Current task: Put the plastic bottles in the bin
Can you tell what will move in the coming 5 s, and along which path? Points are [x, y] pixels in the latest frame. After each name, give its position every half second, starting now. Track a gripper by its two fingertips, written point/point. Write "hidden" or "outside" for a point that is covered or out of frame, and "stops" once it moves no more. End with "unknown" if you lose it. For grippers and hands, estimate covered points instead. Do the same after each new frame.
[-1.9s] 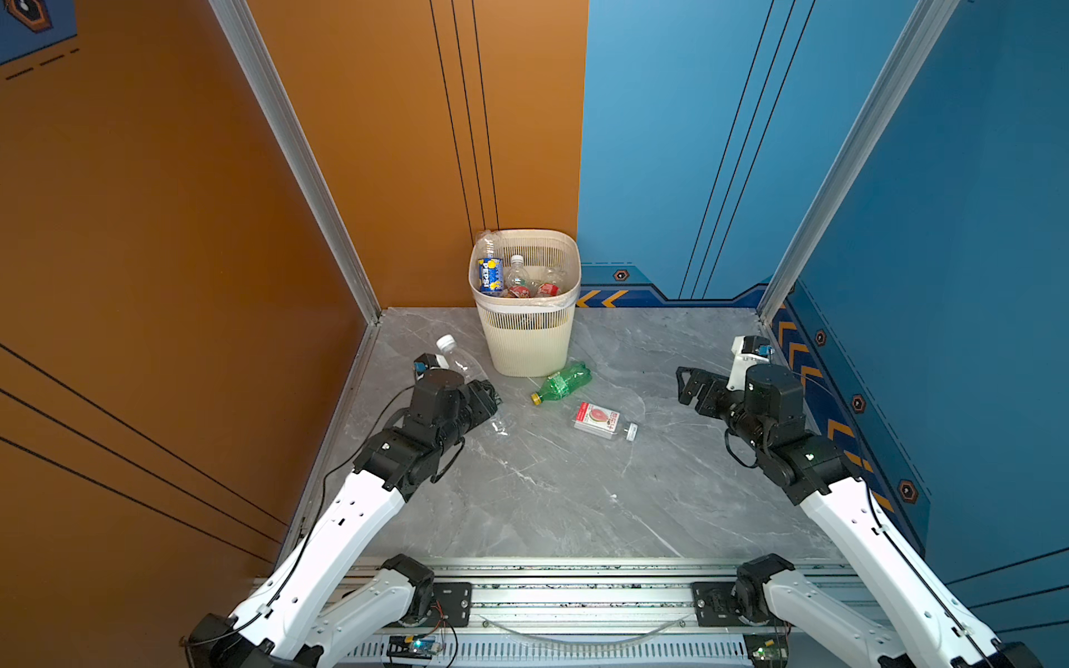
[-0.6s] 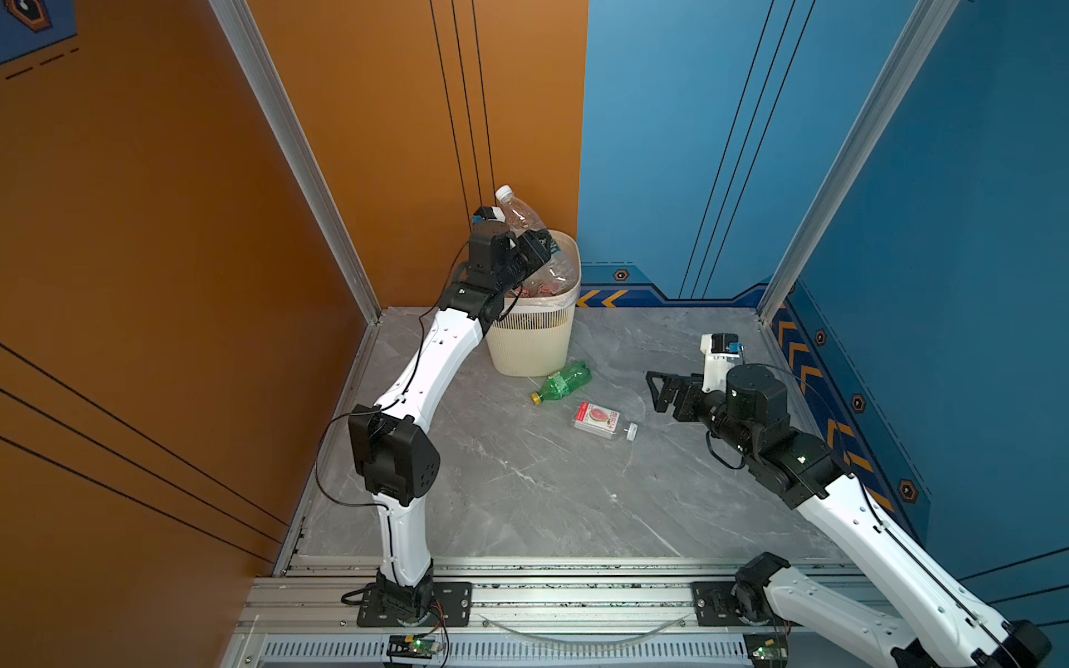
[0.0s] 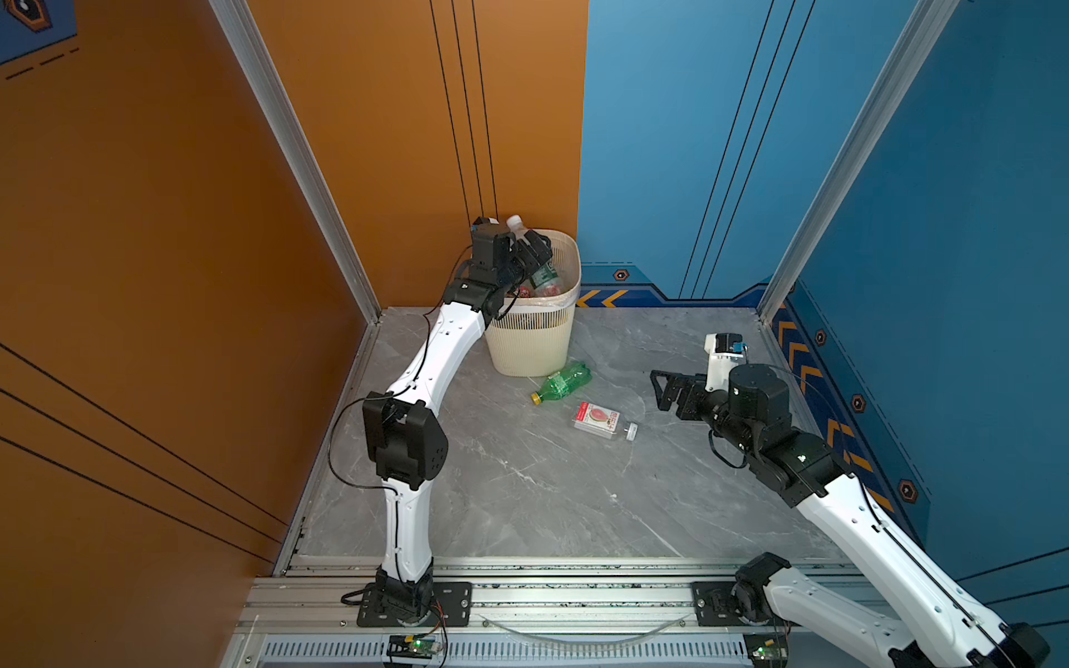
clear square bottle with red label: [603, 421] [603, 421] [603, 421] [603, 421] [601, 419] [600, 409] [592, 337] [566, 282] [526, 254] [519, 250] [522, 267]
robot's left gripper: [522, 264]/[548, 238] [501, 244]/[533, 218] [453, 408]/[494, 400] [433, 443]/[475, 433] [429, 445]/[472, 434] [424, 447]/[466, 433] [417, 456]/[458, 440] [415, 458]/[455, 441] [415, 459]/[455, 441] [416, 462]/[456, 443] [427, 455]/[465, 437]
robot's right gripper: [653, 374]/[694, 378] [651, 376]/[693, 378] [602, 423]/[637, 406] [587, 428]/[617, 406] [588, 435]/[616, 415] [589, 425]/[610, 411] [578, 362]/[603, 350] [543, 266]/[574, 258] [509, 255]/[538, 250] [508, 255]/[535, 250] [512, 254]/[555, 247]

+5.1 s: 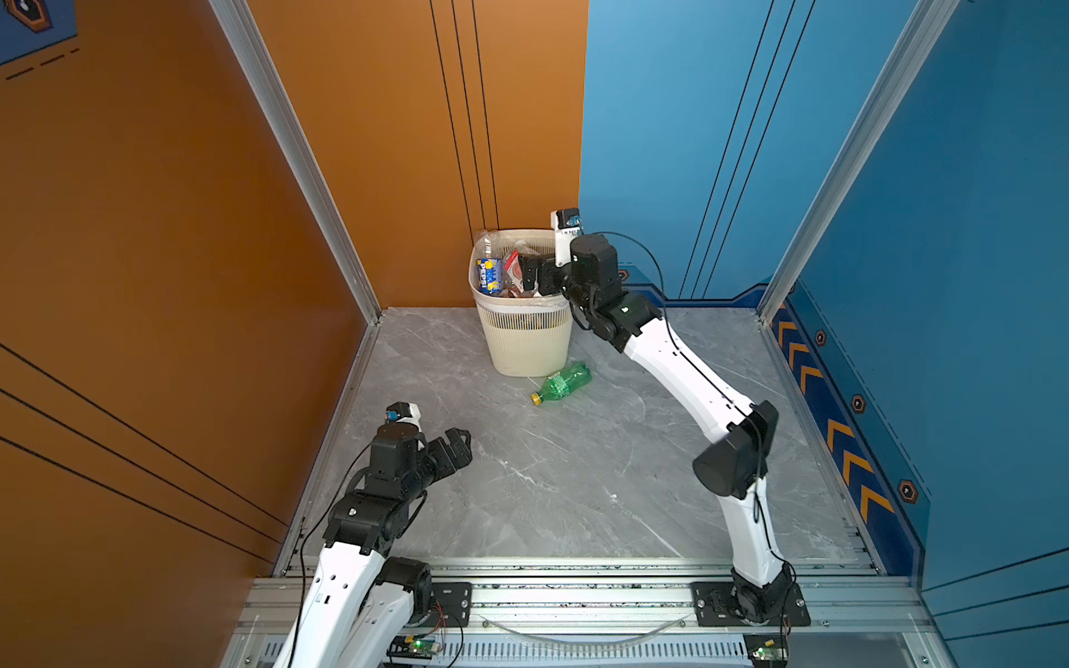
green bottle with yellow cap: [563, 382] [563, 382] [563, 382] [564, 382] [570, 384] [574, 385] [578, 385] [581, 386] [615, 346] [593, 302] [572, 258]
robot's left gripper: [431, 452]/[469, 435] [483, 408]/[525, 412] [529, 381]/[565, 397] [546, 375]/[580, 391] [553, 379]/[582, 393] [558, 382]/[581, 394] [559, 386]/[586, 398] [563, 393]/[584, 402] [589, 355]/[612, 365] [564, 255]/[590, 260] [551, 239]/[574, 238]
robot's right gripper: [521, 254]/[566, 247] [627, 294]/[674, 293] [682, 349]/[729, 355] [696, 360]/[743, 369] [703, 362]/[751, 373] [707, 364]/[754, 376] [715, 367]/[761, 380] [721, 369]/[768, 383] [732, 370]/[777, 386] [735, 377]/[781, 393] [733, 380]/[777, 396]

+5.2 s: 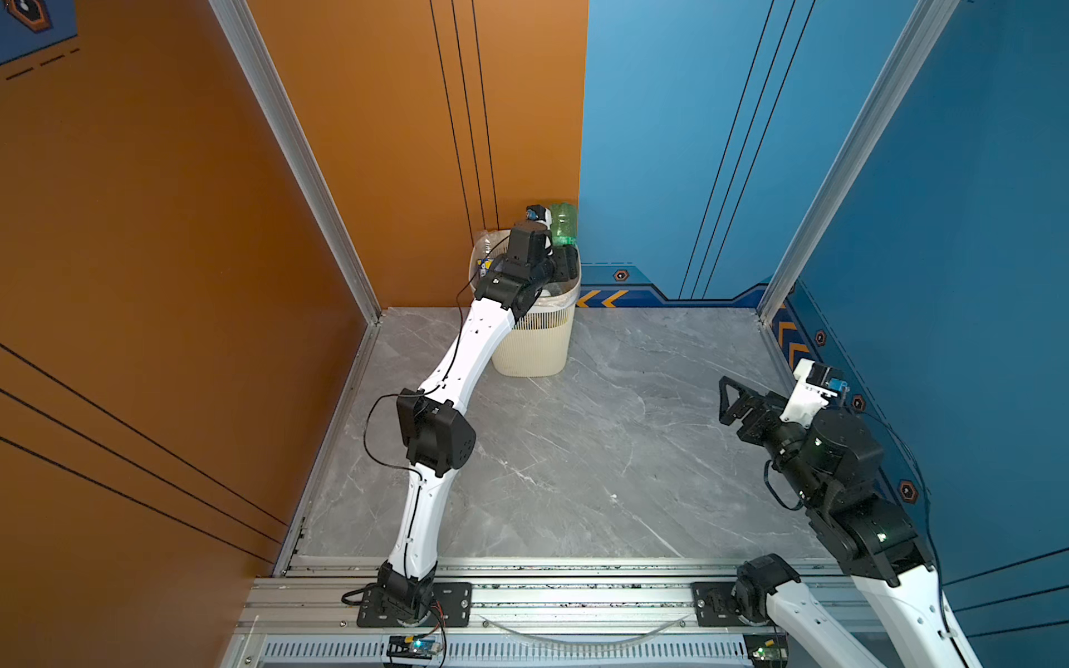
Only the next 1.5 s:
robot's left gripper: [547, 253]/[576, 250] [532, 235]/[574, 229] [446, 372]/[494, 377] [400, 427]/[443, 421]
robot's right gripper: [721, 379]/[765, 394] [703, 373]/[746, 386] [697, 402]/[745, 409] [702, 417]/[748, 422]

